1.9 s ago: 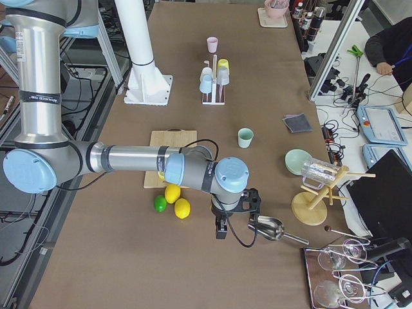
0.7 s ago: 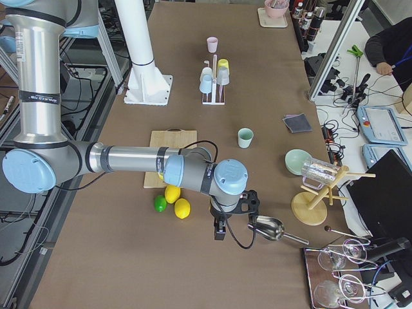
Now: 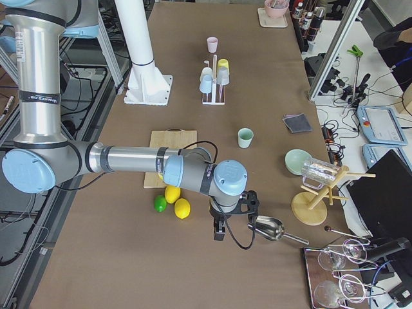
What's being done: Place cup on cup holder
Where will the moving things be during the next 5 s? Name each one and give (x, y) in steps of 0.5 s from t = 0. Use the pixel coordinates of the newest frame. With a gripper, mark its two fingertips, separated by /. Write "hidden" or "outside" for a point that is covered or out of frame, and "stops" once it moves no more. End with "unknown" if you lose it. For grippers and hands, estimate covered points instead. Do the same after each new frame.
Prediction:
robot's left gripper: outside outside outside/(236, 2) (240, 4)/(238, 10) (236, 15)/(233, 21) (232, 21)/(228, 27) (228, 28)/(222, 33) (224, 32)/(218, 36) (222, 35)/(215, 40) (220, 38)/(212, 43) (219, 39)/(211, 43)
robot's right gripper: (218, 209)/(218, 233) (217, 209)/(216, 234) (223, 199)/(223, 223) (236, 172)/(237, 193) (249, 153)/(252, 172) (267, 138)/(271, 155) (283, 126)/(288, 140) (277, 124)/(281, 138) (270, 127)/(275, 140) (263, 129)/(267, 142) (255, 124)/(259, 137)

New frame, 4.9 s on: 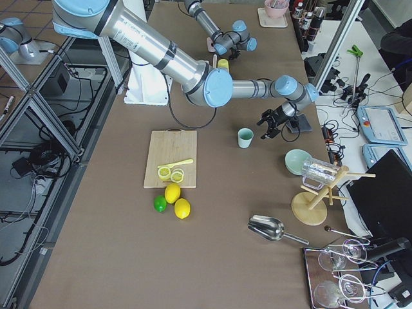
pink cup: (212, 44) (212, 44) (211, 44) (211, 43) (214, 39) (218, 35) (221, 30) (223, 29) (220, 34) (214, 41) (208, 48)
mint green cup: (245, 138) (245, 138) (245, 138) (244, 138) (244, 138) (244, 138) (244, 138) (244, 138) (250, 129) (260, 116) (269, 102)
robot's left gripper: (219, 39)/(211, 43) (218, 39)/(210, 44) (216, 39)/(209, 43) (216, 36)/(211, 39) (223, 29)/(218, 33) (228, 30)/(222, 32) (224, 25)/(219, 27) (226, 25)/(220, 26) (226, 28)/(218, 29) (219, 32)/(211, 32) (211, 44)/(203, 46)
robot's right gripper: (257, 125)/(261, 138) (251, 125)/(255, 138) (248, 128)/(252, 141) (244, 131)/(249, 144) (242, 133)/(248, 146) (242, 134)/(248, 147) (241, 135)/(247, 147) (241, 137)/(246, 146) (247, 132)/(252, 141) (257, 117)/(262, 127) (267, 101)/(274, 111)

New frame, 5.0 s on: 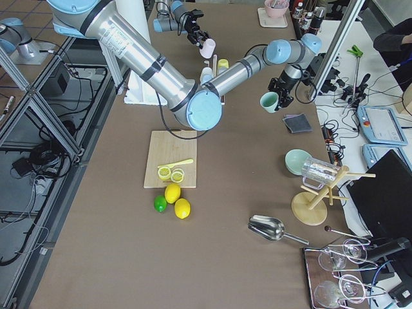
pink cup: (208, 48) (207, 52) (206, 55) (205, 59) (206, 63) stops
mint green cup: (270, 102) hidden hidden hidden hidden (261, 71) hidden hidden hidden hidden (230, 68)
robot's left gripper: (211, 45)/(203, 47) (209, 48)/(201, 51) (208, 53)/(200, 55) (208, 54)/(200, 56) (207, 55)/(199, 58) (208, 51)/(197, 55) (218, 41)/(208, 46) (230, 34)/(222, 39) (230, 14)/(227, 20) (227, 7)/(226, 13) outside/(225, 3)
robot's right gripper: (268, 101)/(275, 110) (275, 92)/(282, 102) (278, 79)/(284, 90) (274, 72)/(281, 83) (262, 73)/(269, 83) (256, 60)/(263, 70) (241, 55)/(249, 64) (230, 57)/(240, 63) (229, 60)/(239, 66) (227, 61)/(237, 67) (226, 63)/(236, 69)

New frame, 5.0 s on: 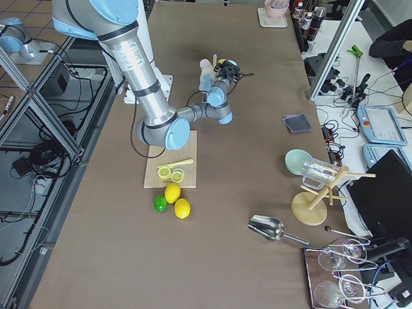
mint green cup: (230, 68) (229, 69) (228, 70) (228, 72) (226, 76) (225, 81) (224, 84) stops
robot's right gripper: (226, 63)/(236, 69) (225, 64)/(235, 70) (225, 64)/(235, 69) (224, 66)/(234, 71) (225, 64)/(240, 71) (252, 65)/(267, 74) (286, 73)/(298, 85) (283, 93)/(291, 106) (259, 114)/(261, 129) (245, 139)/(240, 154) (228, 183)/(224, 202)

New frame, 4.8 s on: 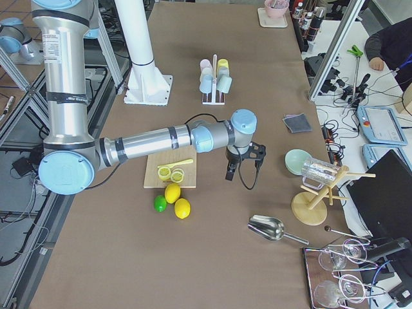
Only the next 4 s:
robot's right gripper: (235, 160)/(230, 177) (223, 202)/(218, 223) (221, 214)/(215, 236) (224, 207)/(217, 230) (225, 203)/(218, 226) stops

